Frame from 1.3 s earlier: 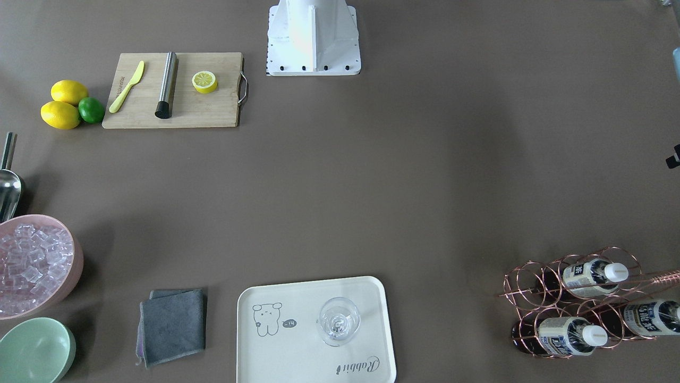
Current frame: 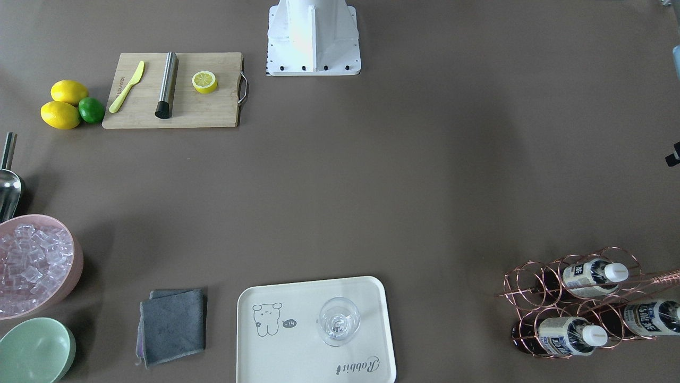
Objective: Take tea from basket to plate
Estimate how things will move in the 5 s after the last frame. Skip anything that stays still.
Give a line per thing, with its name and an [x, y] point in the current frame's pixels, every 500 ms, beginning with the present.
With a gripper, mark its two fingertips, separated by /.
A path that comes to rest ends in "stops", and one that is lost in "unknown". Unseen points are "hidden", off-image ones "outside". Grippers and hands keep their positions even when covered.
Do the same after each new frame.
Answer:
robot's left gripper: outside/[664, 165] outside/[664, 165] outside/[664, 163] outside/[664, 162] outside/[678, 166] outside outside outside outside/[677, 252] outside/[659, 258] [679, 295]/[665, 275]

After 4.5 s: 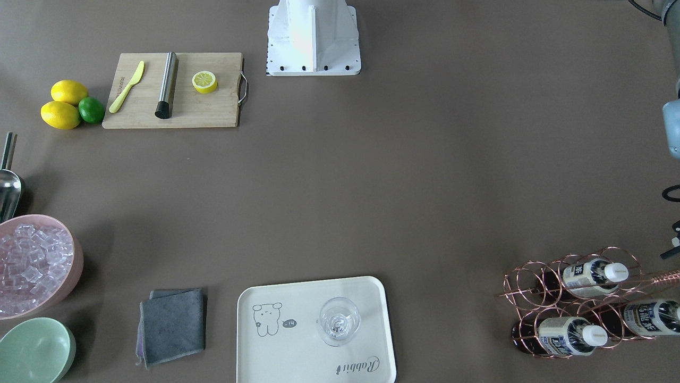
copper wire basket: [588, 302] [588, 299] [587, 283] [566, 247] [513, 207] [461, 168] [405, 138] [345, 124] [327, 124] [319, 128] [317, 128]
tea bottle with white cap: [559, 336] [560, 334] [558, 318] [536, 280] [480, 239] [424, 199] [366, 167] [305, 148] [286, 145] [279, 145] [276, 144]
tea bottle with white cap: [583, 280] [585, 276] [583, 259] [563, 222] [511, 185] [459, 148] [404, 120] [344, 107] [325, 106] [317, 108] [314, 108]
tea bottle with white cap: [642, 318] [643, 314] [643, 297] [623, 261] [569, 223] [515, 185] [456, 157] [389, 143] [369, 141] [361, 142] [358, 142]
robot's left gripper: outside/[659, 258] [679, 294]/[666, 276] outside/[676, 264] outside outside/[671, 125] [569, 116]/[560, 106] [419, 89]/[415, 79] [341, 77]/[339, 67] [321, 80]/[320, 70] [303, 86]/[302, 76] [303, 78]/[302, 69]
robot's right gripper: outside outside outside outside outside outside outside outside [44, 187]/[10, 168] [91, 189]/[56, 169] [132, 186]/[100, 163]

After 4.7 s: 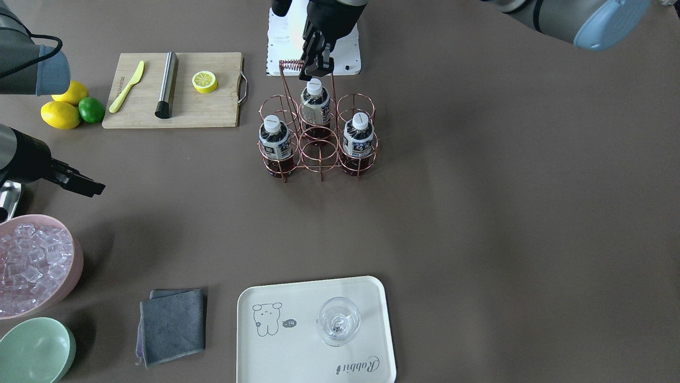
copper wire basket: [317, 129] [317, 127] [317, 126] [317, 124] [317, 124] [317, 123] [313, 127] [311, 127] [310, 127] [310, 127] [304, 120]
tea bottle with white cap: [276, 145] [277, 144] [277, 144] [277, 144] [278, 145] [278, 146] [272, 140] [248, 157] [222, 178] [195, 278] [211, 319]
robot's left gripper: [301, 85]/[301, 76] [307, 76]/[306, 67] stops
robot's right gripper: [101, 189]/[66, 169] [159, 178]/[127, 155] [241, 156]/[207, 134] [284, 140]/[250, 121] [288, 136]/[257, 120] [280, 132]/[267, 125] [272, 124]/[259, 116] [238, 100]/[225, 90] [204, 161]/[191, 148] [176, 271]/[163, 256] [192, 312]/[179, 299]

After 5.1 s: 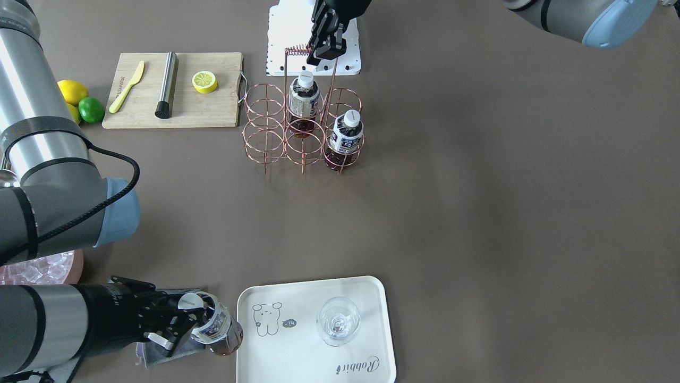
copper wire basket: [303, 119] [316, 121] [358, 131] [408, 156] [472, 182] [536, 208] [579, 233] [590, 256] [602, 280] [603, 291] [599, 297]
tea bottle with white cap: [214, 323] [243, 331] [260, 327] [271, 321] [274, 324] [278, 326] stops
tea bottle with white cap: [304, 102] [314, 105] [355, 111] [407, 135] [469, 160] [531, 185] [575, 209] [592, 232] [609, 256] [610, 267] [605, 273]
tea bottle with white cap: [344, 139] [361, 138] [409, 143] [466, 166] [528, 195] [591, 225] [633, 253] [644, 278] [656, 303] [656, 314] [652, 319]
robot's left gripper: [308, 70]/[307, 61] [322, 64]/[320, 54] [371, 74]/[368, 65] [455, 91]/[448, 81] [553, 124]/[544, 114] [628, 165]/[618, 155] outside/[671, 200] outside outside outside outside
robot's right gripper: [199, 313]/[184, 301] [234, 318]/[217, 309] [255, 313]/[238, 305] [266, 308]/[249, 301] [286, 306]/[249, 292] [293, 279]/[241, 265] [222, 236]/[168, 232] [98, 186]/[47, 189] outside outside outside

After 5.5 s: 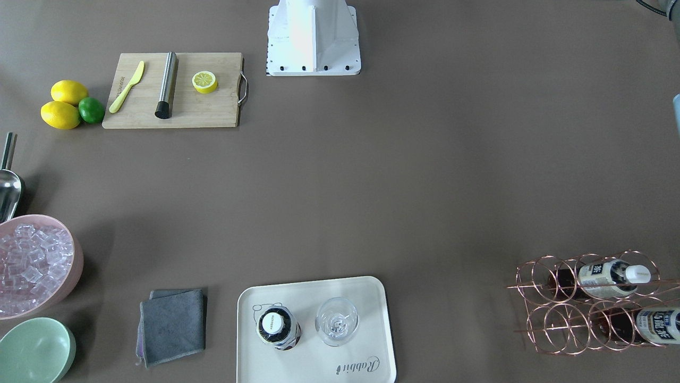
tea bottle with white cap: [600, 280] [594, 276] [587, 273] [582, 269] stops
robot's left gripper: outside outside outside outside/[677, 270] outside/[675, 256] outside outside outside outside outside outside

